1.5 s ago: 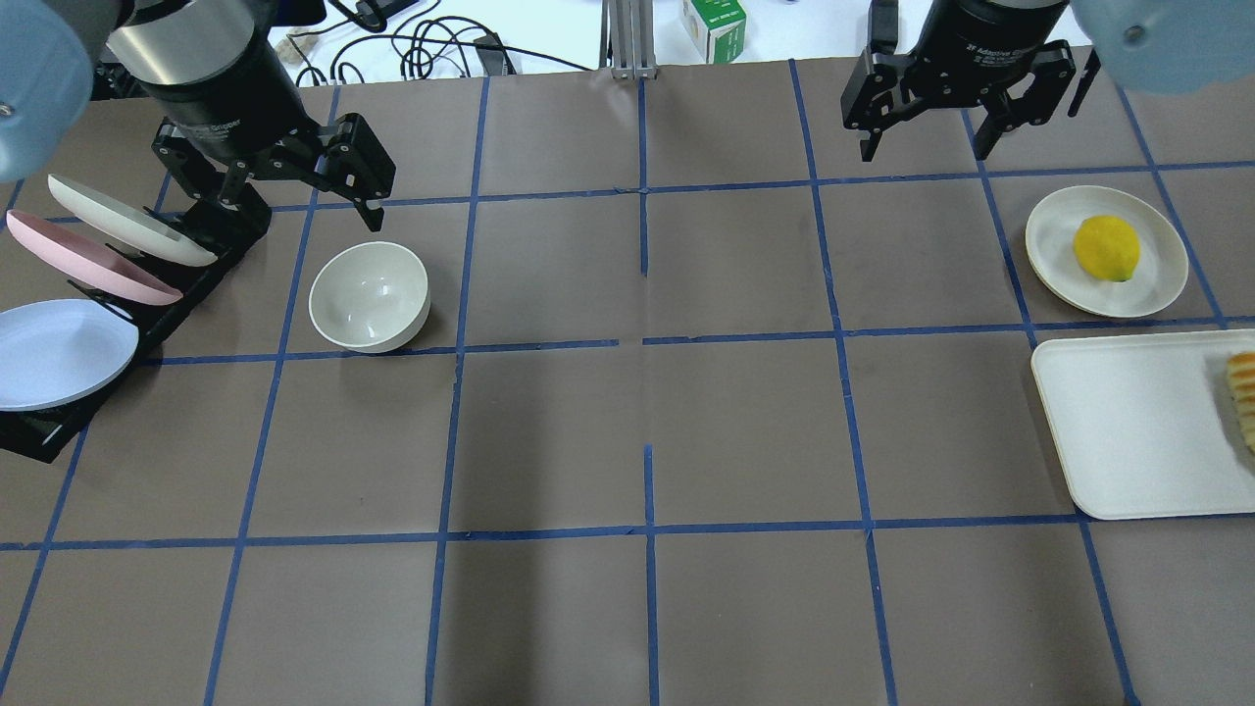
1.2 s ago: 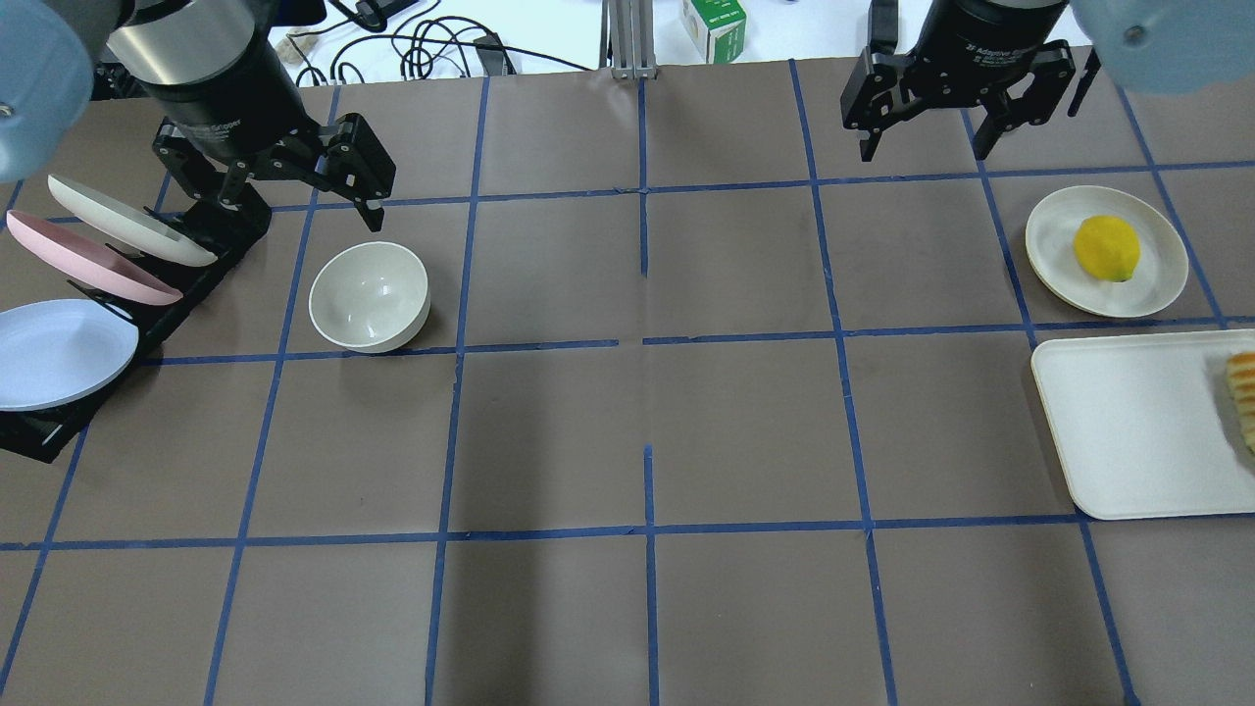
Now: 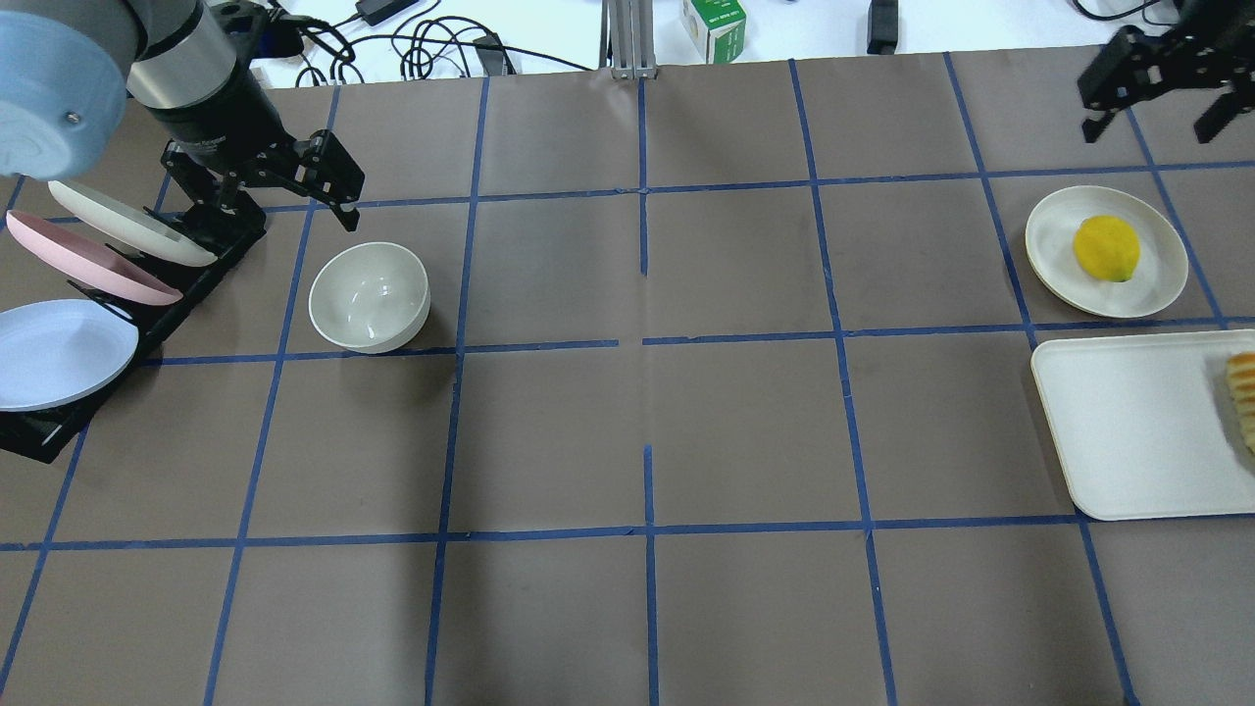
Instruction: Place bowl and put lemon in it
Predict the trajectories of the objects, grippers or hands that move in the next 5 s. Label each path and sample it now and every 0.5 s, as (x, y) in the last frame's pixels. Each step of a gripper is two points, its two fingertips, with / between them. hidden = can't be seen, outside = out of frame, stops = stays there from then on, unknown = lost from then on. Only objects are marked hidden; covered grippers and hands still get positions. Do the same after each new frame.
white bowl: (369, 296) (369, 296) (369, 296) (374, 293) (442, 289) (576, 295) (644, 311) stops
yellow lemon: (1106, 247) (1106, 247) (1106, 247) (1106, 247) (1118, 229) (1148, 187) (1060, 168) (877, 190) (765, 212) (667, 265) (651, 301)
robot's left gripper: (260, 235)/(339, 232) (275, 283)/(339, 281) (307, 310)/(351, 309) (331, 311)/(331, 311) (391, 289)/(391, 289) (548, 313)/(548, 313) (590, 329)/(590, 329) (577, 317)/(591, 314) (494, 276)/(566, 266) (394, 245)/(478, 244) (299, 241)/(393, 239)
robot's right gripper: (1142, 141)/(1243, 139) (1184, 158)/outside (1100, 221)/(1166, 207) (1064, 262)/(1121, 249) (1084, 249)/(1124, 240) (1103, 192)/(1150, 180) (1010, 179)/(1066, 170) (824, 204)/(879, 200) (682, 238)/(736, 236) (639, 271)/(689, 269) (621, 305)/(667, 302)

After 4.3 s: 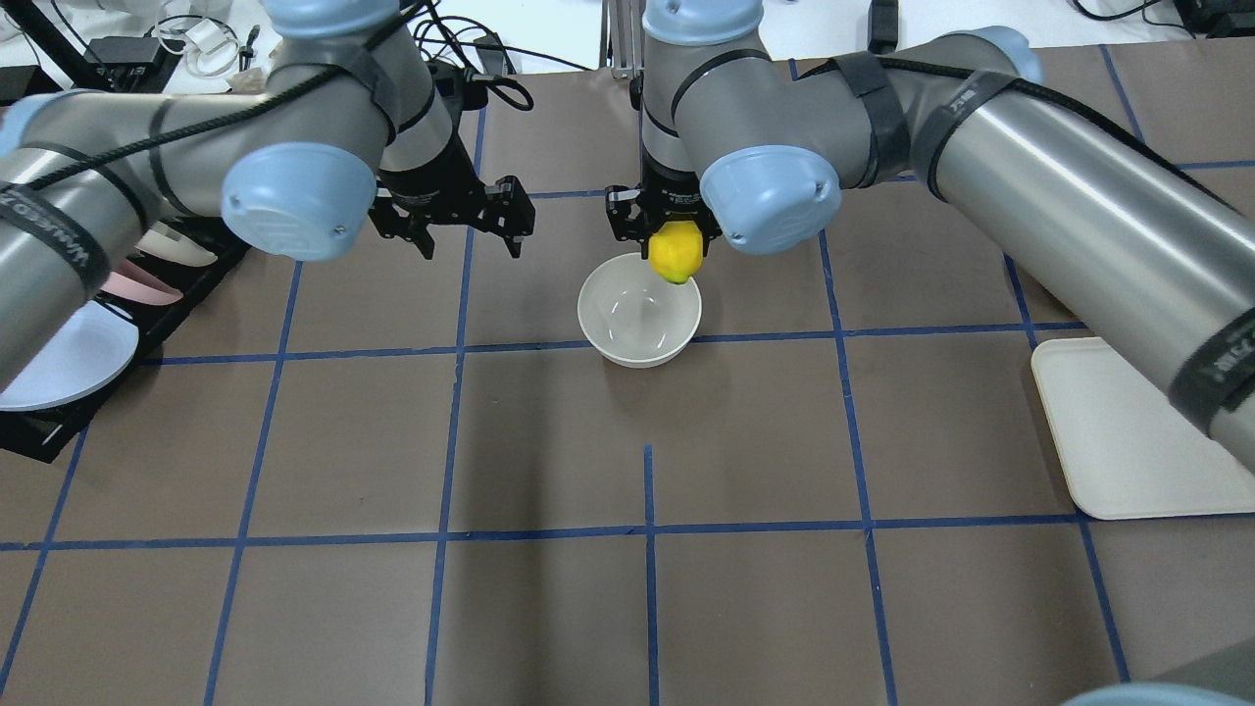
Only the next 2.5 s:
yellow lemon: (675, 249) (658, 285) (643, 318) stops
robot's left gripper: (437, 254)/(516, 251) (332, 238)/(422, 236) (290, 239)/(385, 236) (281, 230)/(377, 226) stops
robot's right gripper: (648, 253)/(700, 252) (628, 292)/(675, 290) (622, 320)/(667, 318) (620, 325)/(671, 322) (622, 280)/(700, 276) (675, 243)/(775, 242)

